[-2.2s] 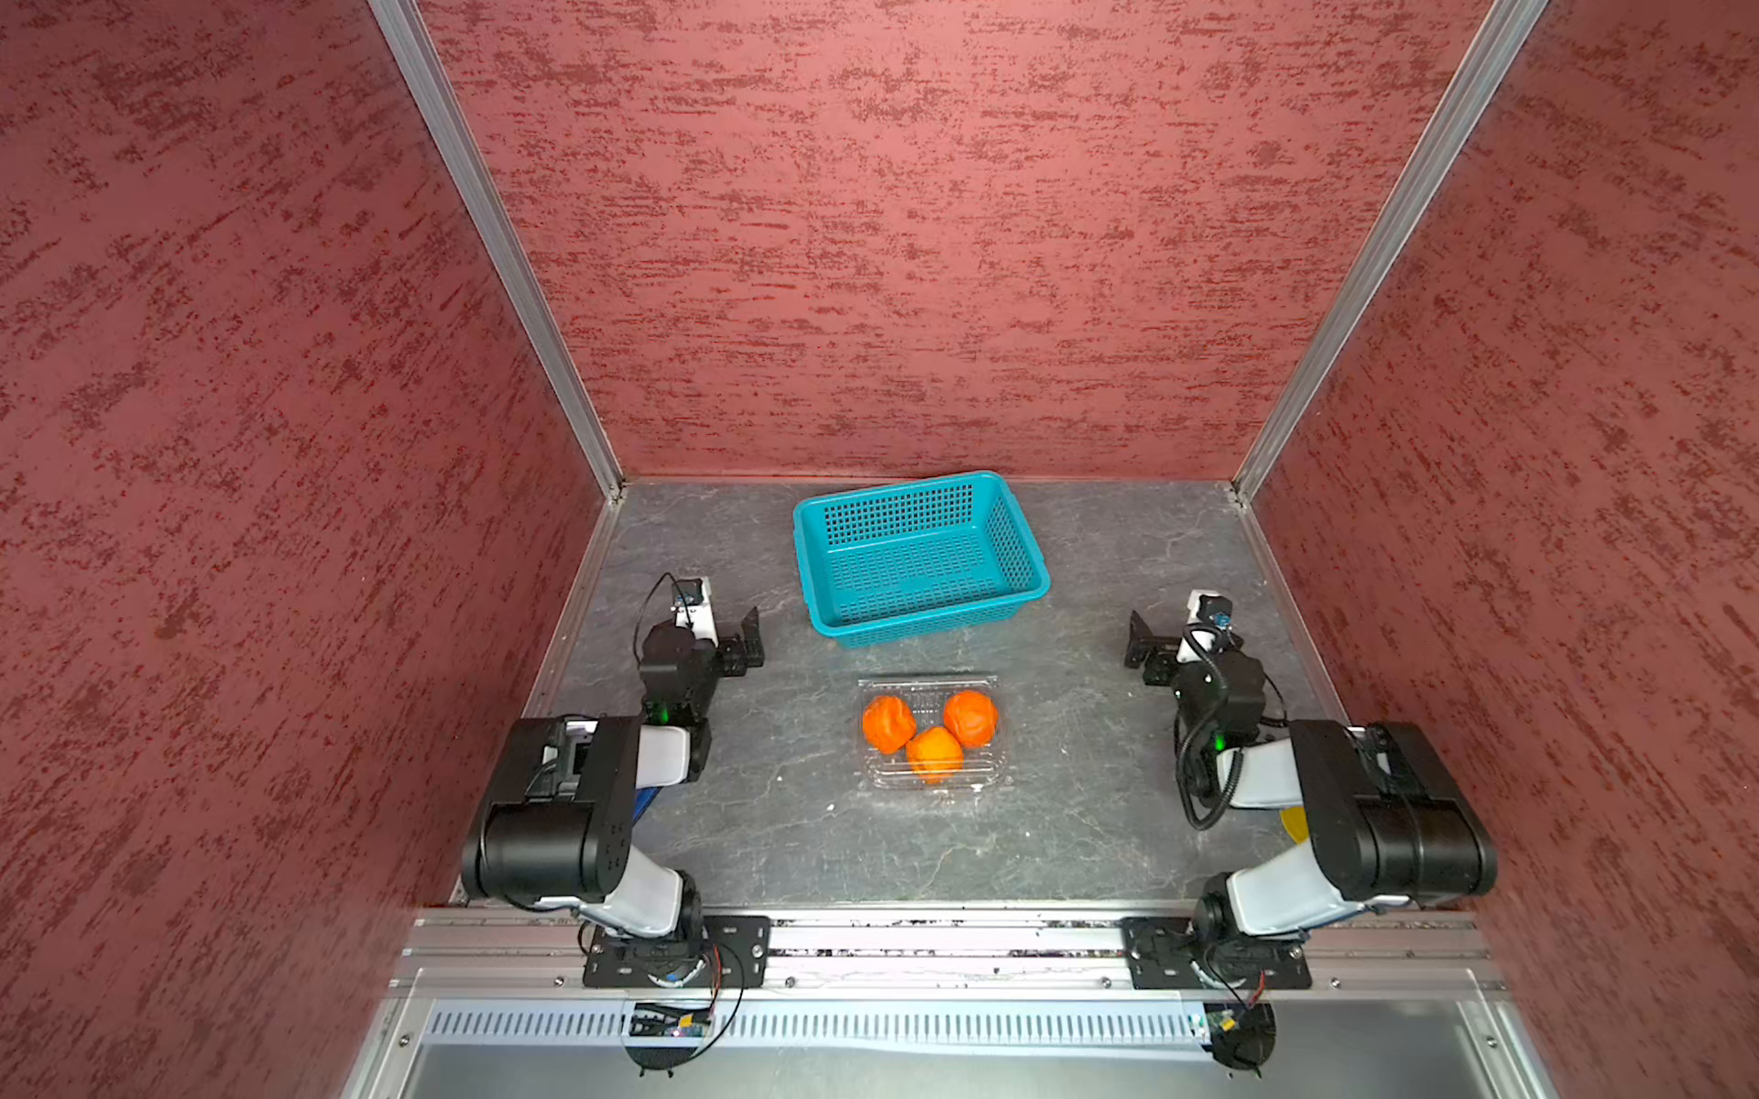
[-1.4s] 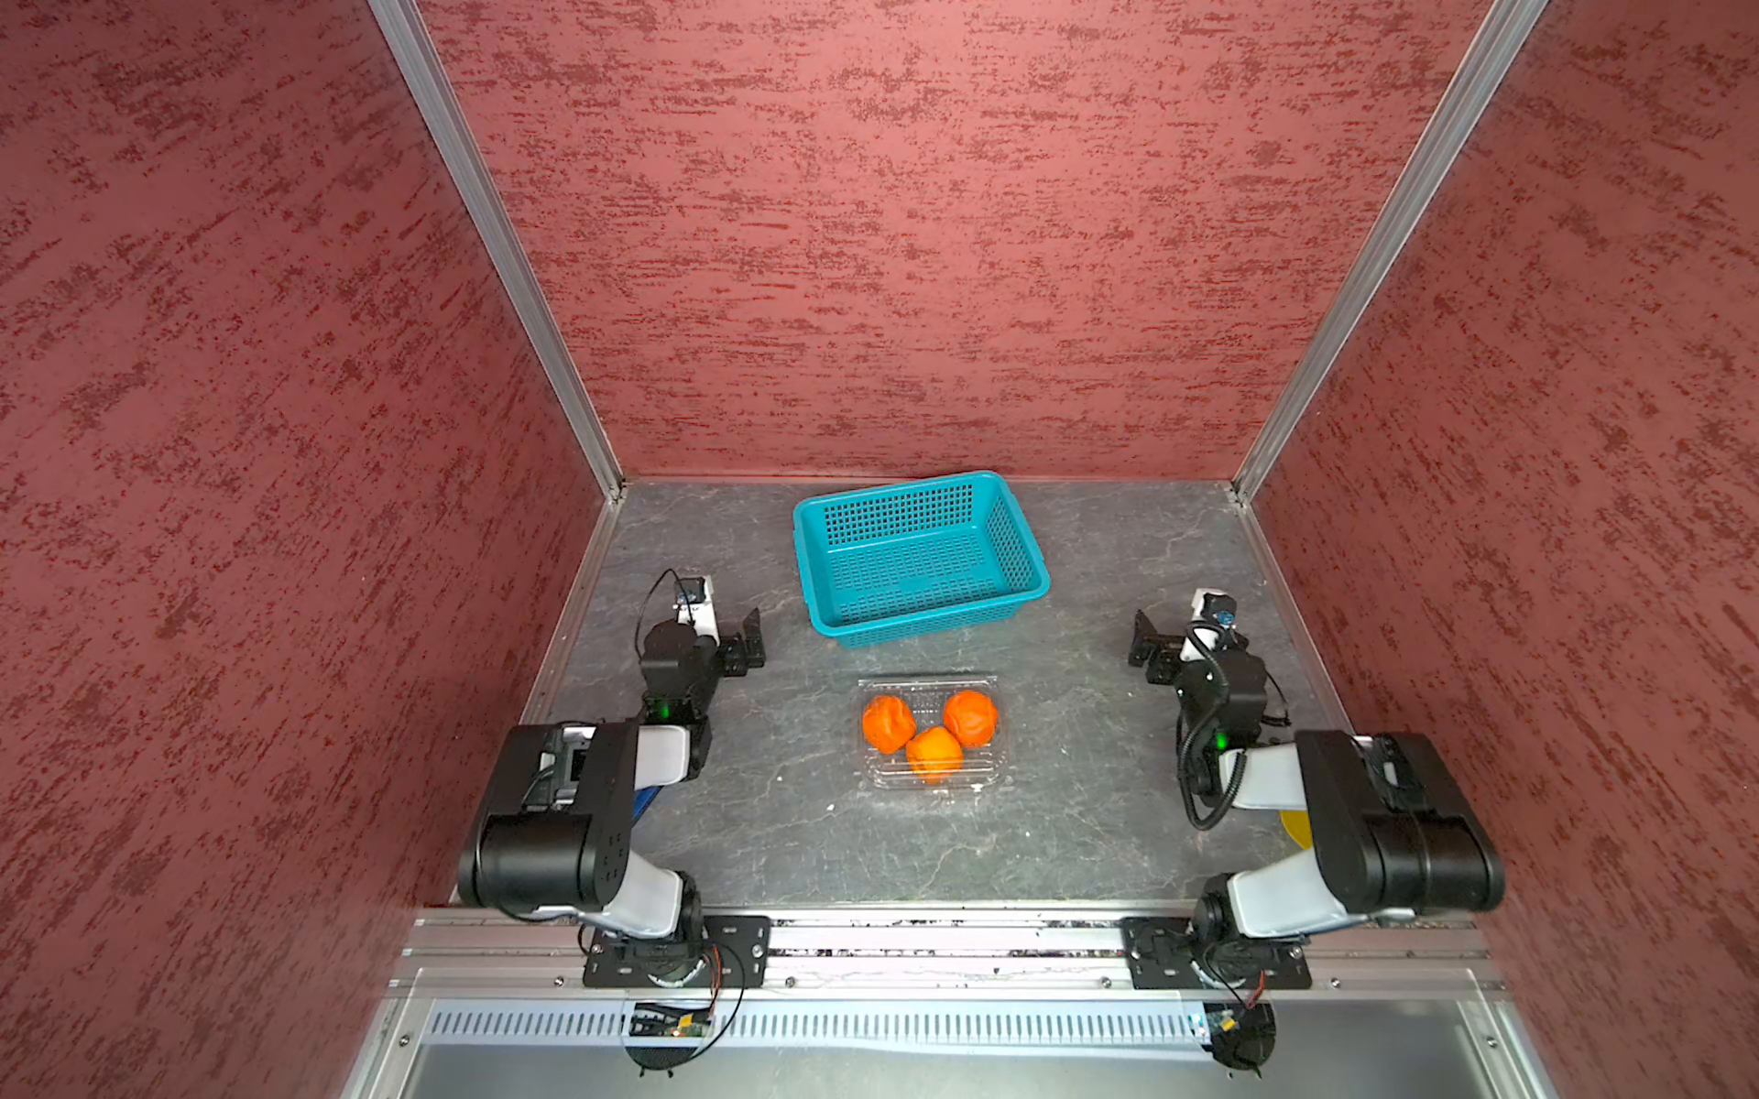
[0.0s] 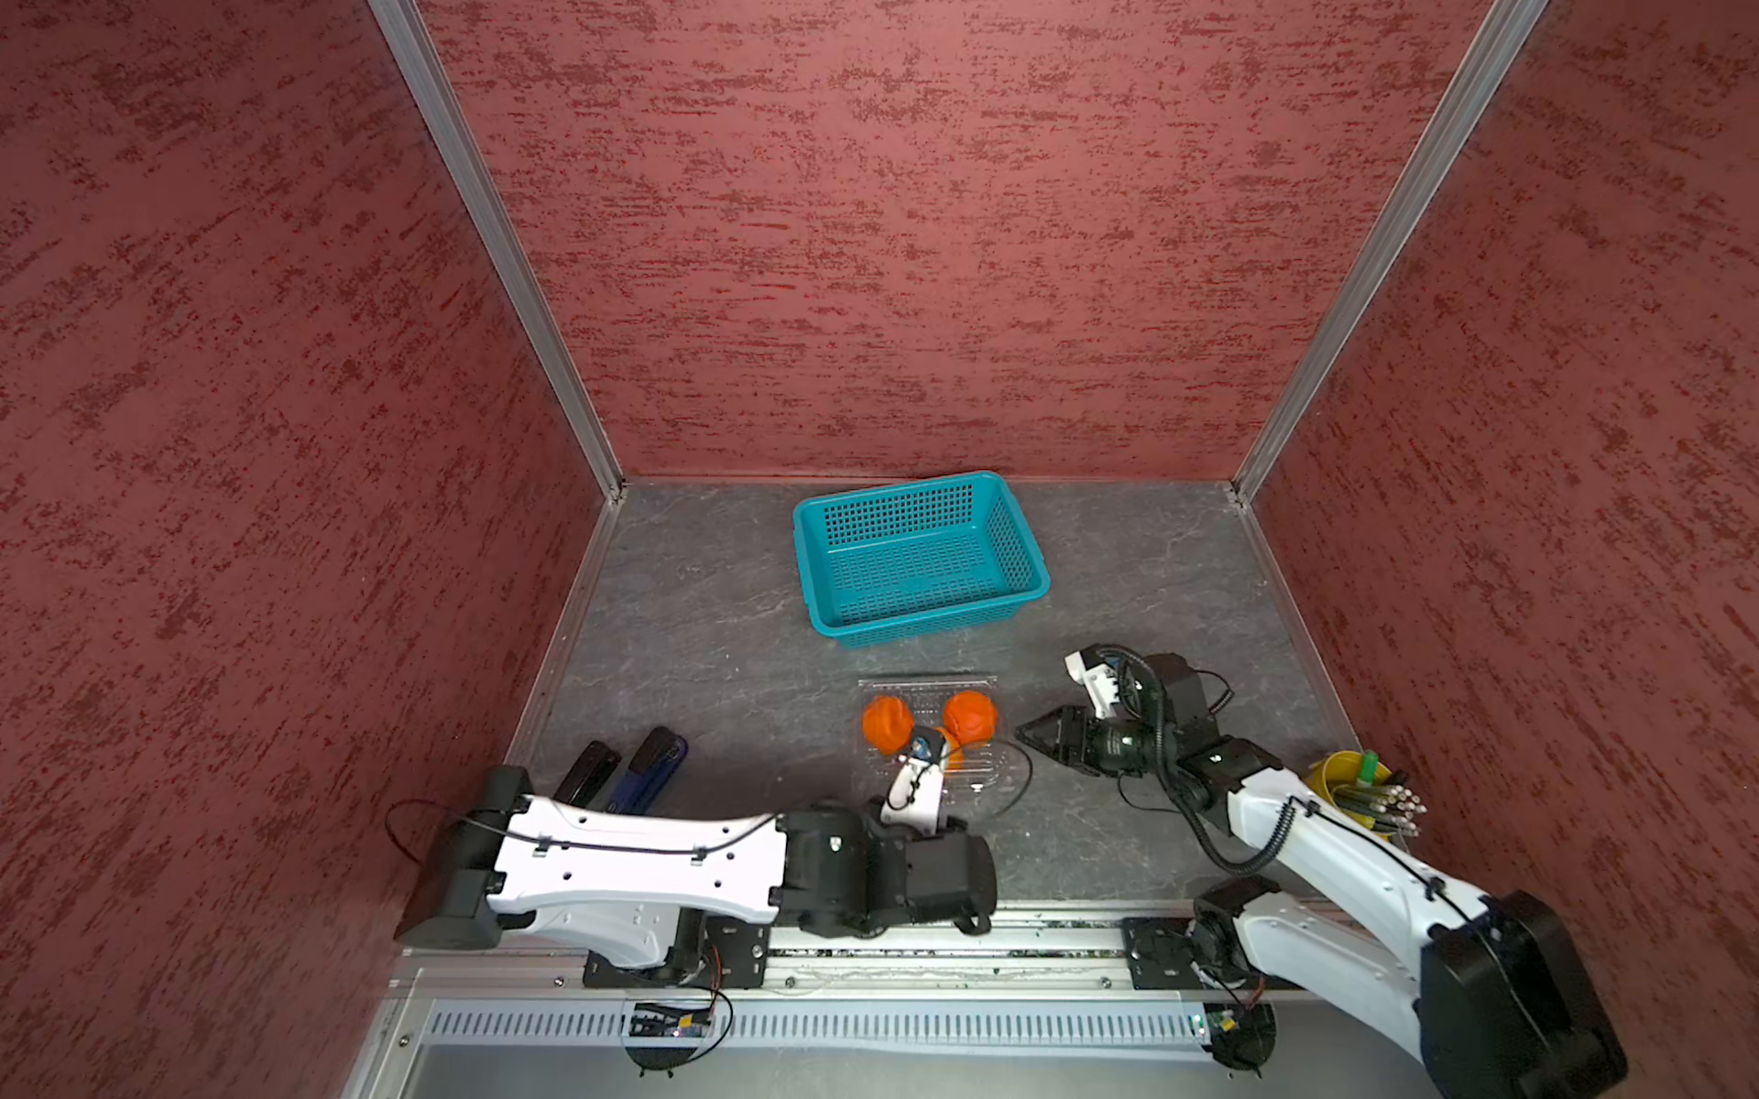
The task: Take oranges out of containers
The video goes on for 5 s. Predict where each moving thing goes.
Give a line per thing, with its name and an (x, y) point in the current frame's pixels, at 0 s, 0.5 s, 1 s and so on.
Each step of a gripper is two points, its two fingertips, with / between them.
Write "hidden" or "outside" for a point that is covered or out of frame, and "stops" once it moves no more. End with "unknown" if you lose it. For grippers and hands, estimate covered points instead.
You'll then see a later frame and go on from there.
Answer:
clear plastic clamshell container: (929, 731) (929, 731) (926, 723) (926, 720) (926, 720) (926, 710) (922, 699) (913, 694) (906, 699) stops
orange: (888, 723) (888, 723) (885, 709) (888, 701) (888, 701) (888, 695) (883, 685) (875, 680) stops
orange: (934, 753) (934, 753) (923, 745) (923, 742) (923, 742) (923, 732) (918, 720) (907, 715) (899, 722) stops
orange: (970, 717) (970, 717) (965, 714) (965, 714) (965, 714) (966, 702) (959, 691) (948, 688) (940, 696) stops
robot's left gripper: (912, 810)/(957, 824) (860, 815)/(916, 815) (851, 775)/(906, 759) (843, 792)/(898, 784) (865, 807)/(925, 804) (873, 776)/(932, 769) (867, 768)/(926, 758) (867, 773)/(925, 764) (834, 783)/(883, 764) (847, 791)/(897, 773) (849, 774)/(899, 755)
robot's right gripper: (1016, 735)/(1030, 741) (1005, 734)/(1019, 743) (988, 724)/(1001, 734) (984, 726)/(997, 735) (987, 733)/(999, 744) (982, 733)/(996, 746) (973, 725)/(987, 737) (967, 719)/(973, 727) stops

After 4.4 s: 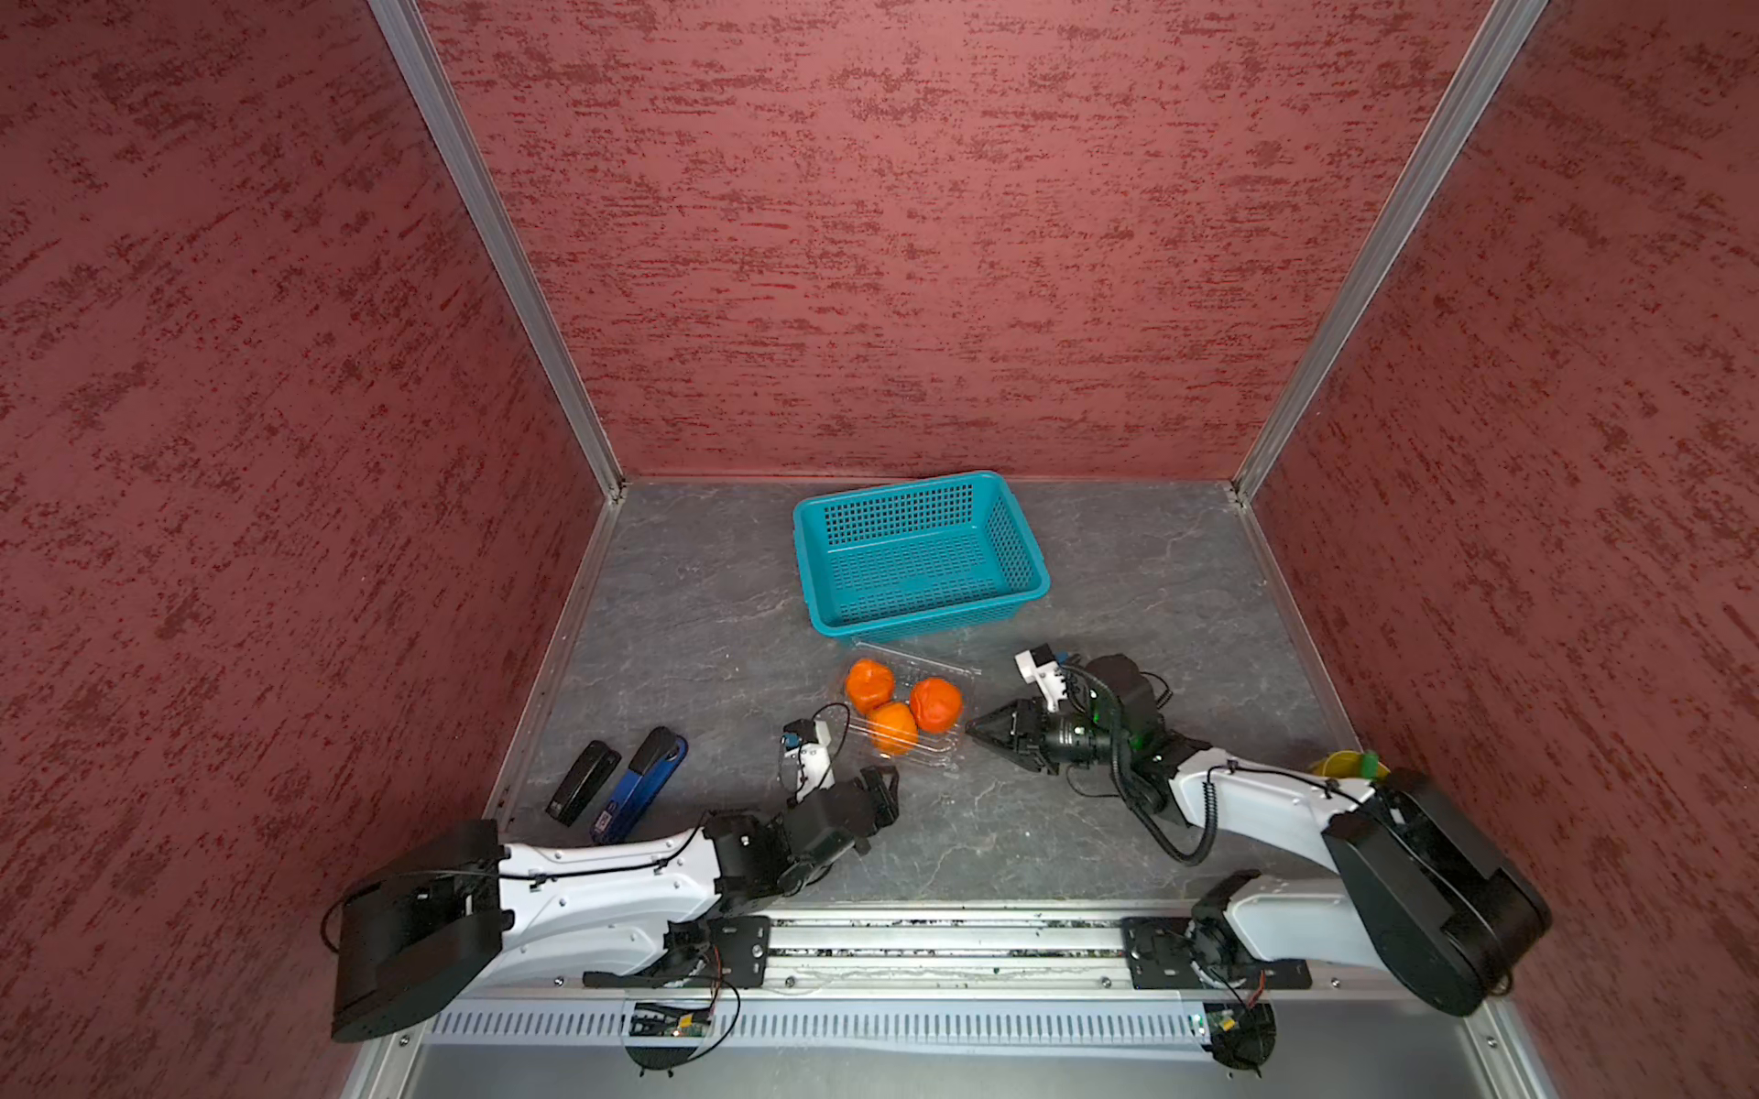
orange: (934, 703) (931, 701) (929, 699) (926, 698) (923, 696) (919, 695) (914, 695) (913, 695) (904, 695) (899, 687) (897, 681)
robot's left gripper: (845, 791)/(895, 773) (853, 772)/(902, 753) (845, 756)/(895, 735) (775, 750)/(816, 712) (782, 743)/(826, 701) (813, 735)/(857, 698) (814, 727)/(856, 691) (810, 734)/(853, 697) (813, 739)/(857, 703) (820, 739)/(863, 704) (827, 732)/(868, 697)
robot's right gripper: (966, 730)/(973, 737) (961, 733)/(970, 742) (964, 728)/(976, 737) (958, 726)/(969, 736) (958, 726)/(969, 737) (945, 722)/(956, 734) (946, 718)/(958, 730) (949, 723)/(962, 735) (936, 719)/(950, 732) (925, 709)/(938, 722) (925, 710)/(929, 714)

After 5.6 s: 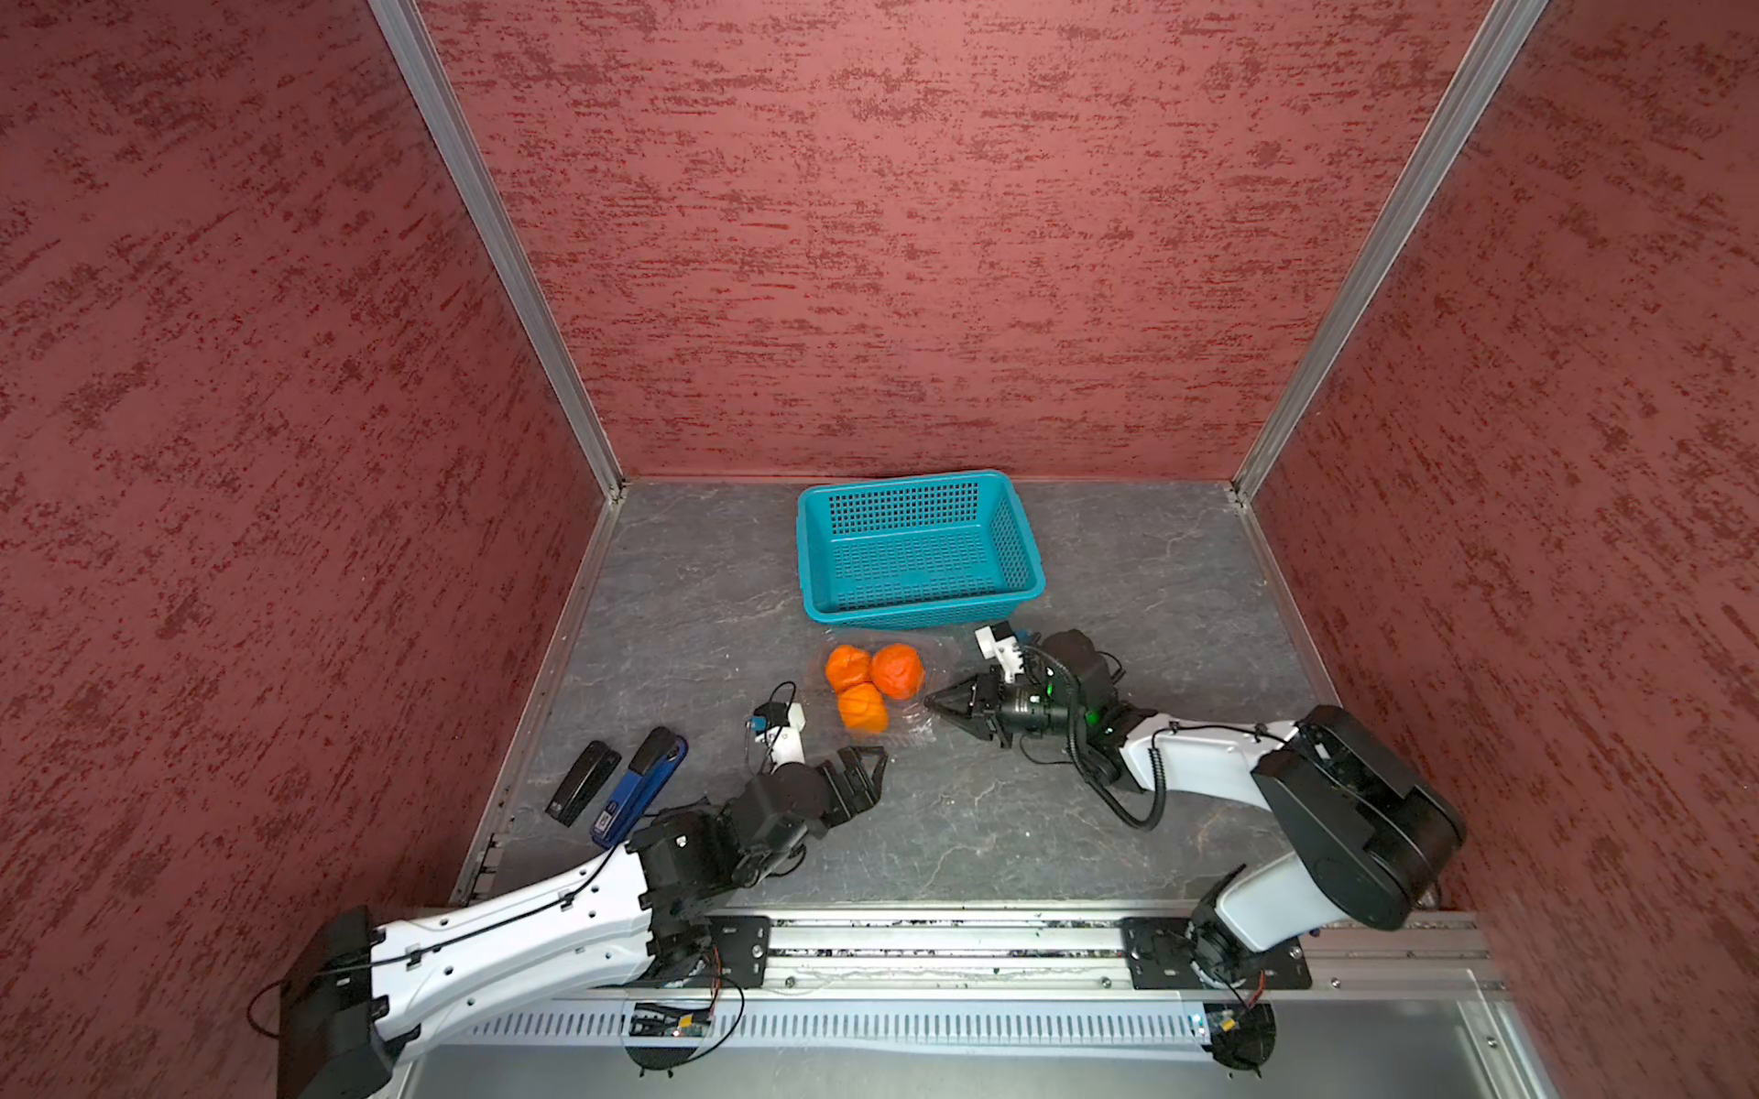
robot's left gripper: (831, 777)/(883, 755) (835, 769)/(887, 745) (843, 765)/(892, 740) (838, 761)/(878, 734) (839, 771)/(880, 743) (834, 766)/(867, 738) stops

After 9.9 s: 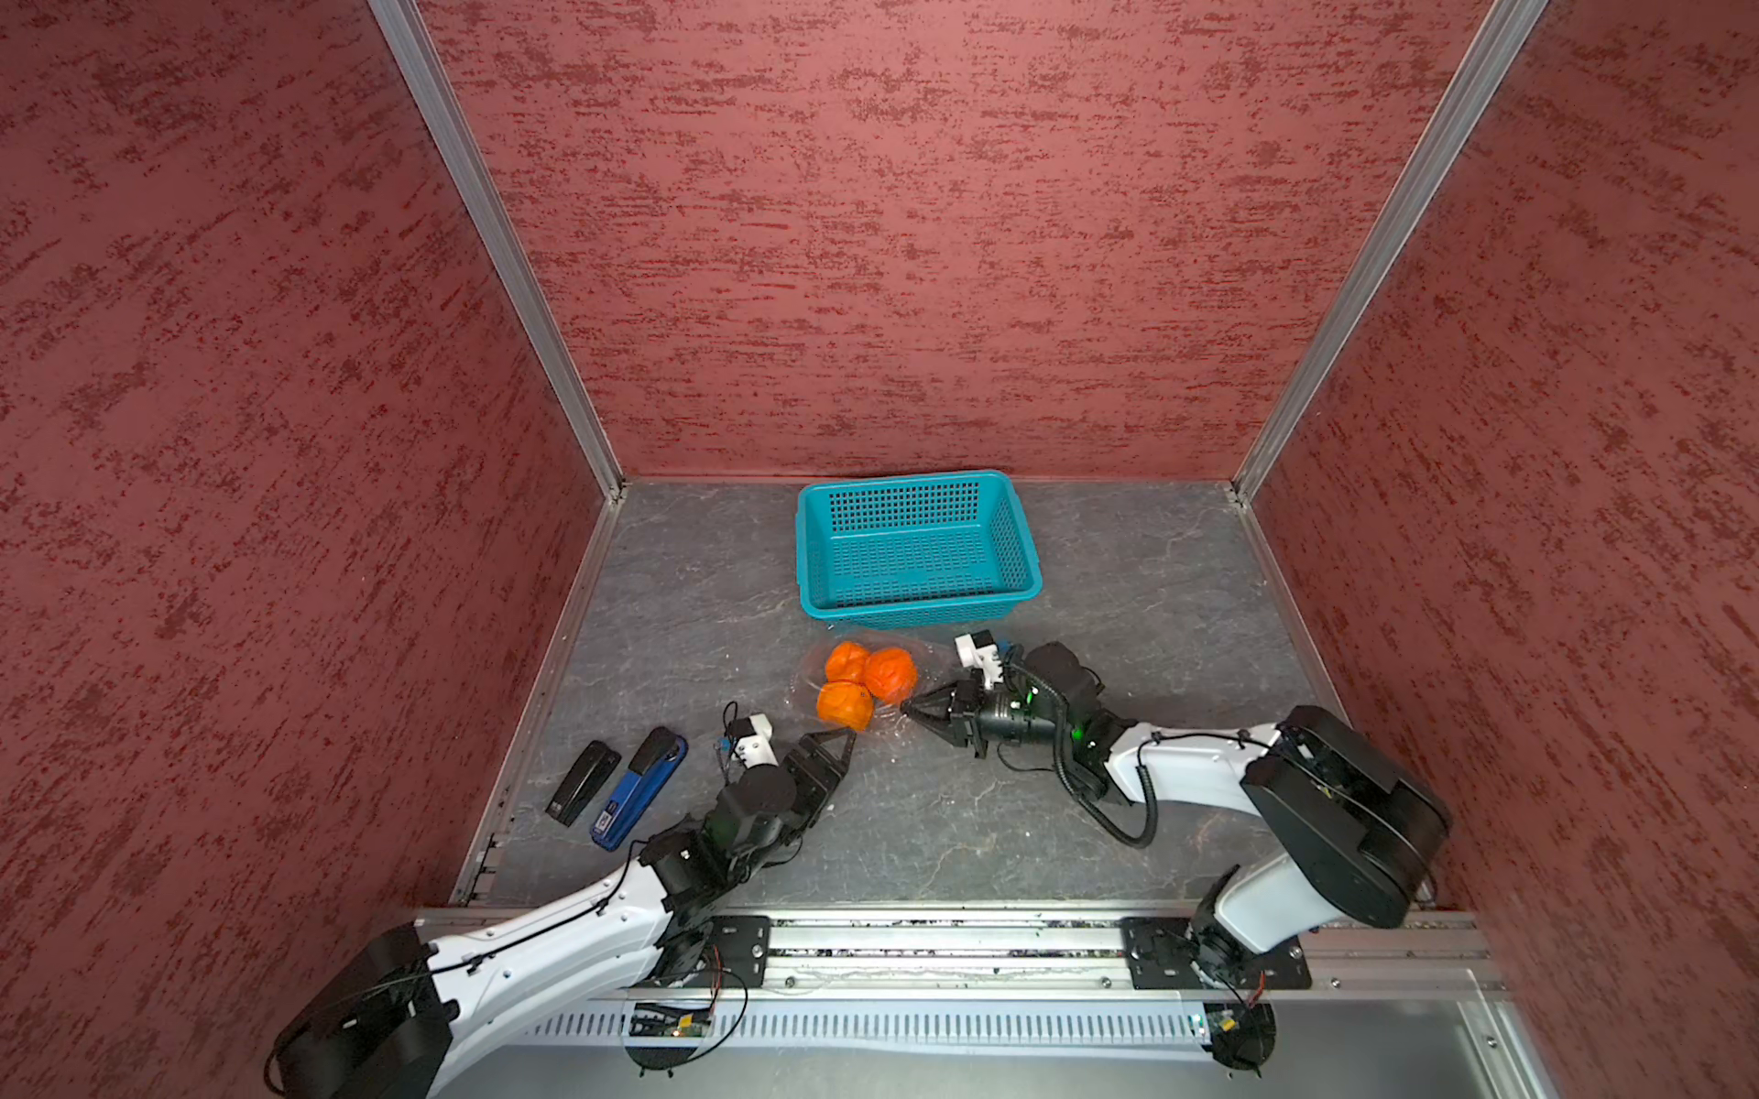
clear plastic clamshell container: (866, 684) (866, 681) (863, 684) (868, 686) (875, 684) (878, 683) (882, 684) (887, 684) (899, 684) (904, 684) (918, 769)
orange: (847, 662) (847, 659) (844, 665) (852, 665) (861, 665) (864, 656) (869, 656) (875, 654) (882, 662) (869, 670) (915, 725)
orange: (844, 706) (844, 703) (838, 709) (845, 708) (851, 706) (853, 701) (858, 702) (865, 701) (871, 709) (858, 720) (888, 769)
orange: (890, 673) (890, 673) (885, 684) (892, 684) (900, 684) (900, 681) (905, 684) (911, 684) (921, 690) (910, 723) (918, 813)
robot's left gripper: (832, 767)/(853, 734) (828, 766)/(852, 730) (842, 766)/(867, 731) (811, 769)/(838, 734) (813, 755)/(843, 720) (834, 741)/(856, 717) (838, 727)/(847, 716) (845, 717)/(846, 716) (848, 734)/(849, 733) (843, 748)/(844, 747) (854, 763)/(855, 763)
robot's right gripper: (902, 707)/(902, 707) (901, 709)/(901, 709) (896, 709)/(896, 709) (907, 706)/(907, 706) (908, 705)/(908, 705) (911, 711)/(911, 711) (920, 699)/(920, 699) (926, 702)/(926, 702) (960, 642)/(960, 642) (982, 617)/(974, 642) (987, 593)/(994, 611)

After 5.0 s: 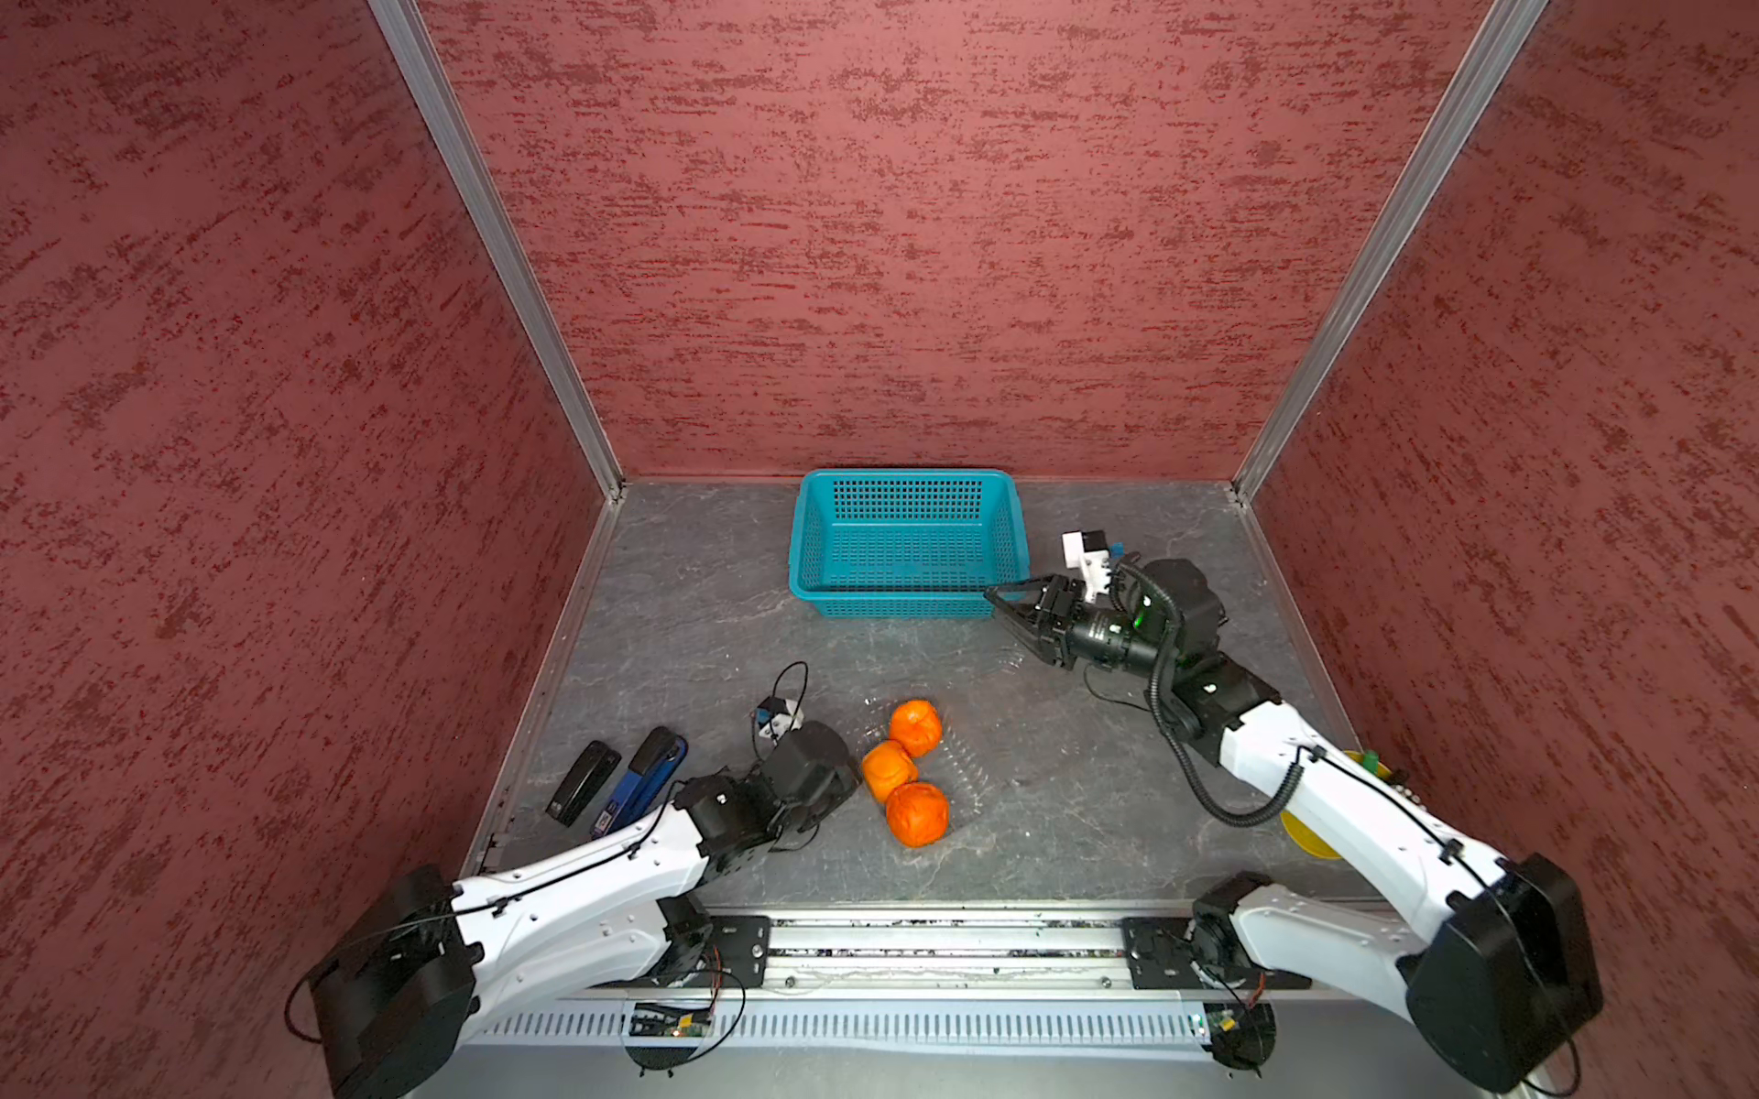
orange: (918, 813) (921, 803) (921, 805) hidden hidden hidden hidden (967, 536) (972, 526) (973, 525) hidden
robot's left gripper: (854, 763)/(855, 763) (834, 747)/(867, 718) (777, 729)/(807, 693) (749, 748)/(779, 709) (754, 754)/(783, 715) (768, 746)/(797, 707) stops
robot's right gripper: (987, 593)/(994, 611) (935, 761)/(975, 754) (907, 802)/(959, 772) (908, 808)/(940, 787) (909, 687)/(945, 668) (923, 564)/(956, 554) (921, 583)/(968, 566) (900, 763)/(943, 739) (871, 758)/(908, 740) (883, 748)/(903, 738) (901, 535)/(916, 531)

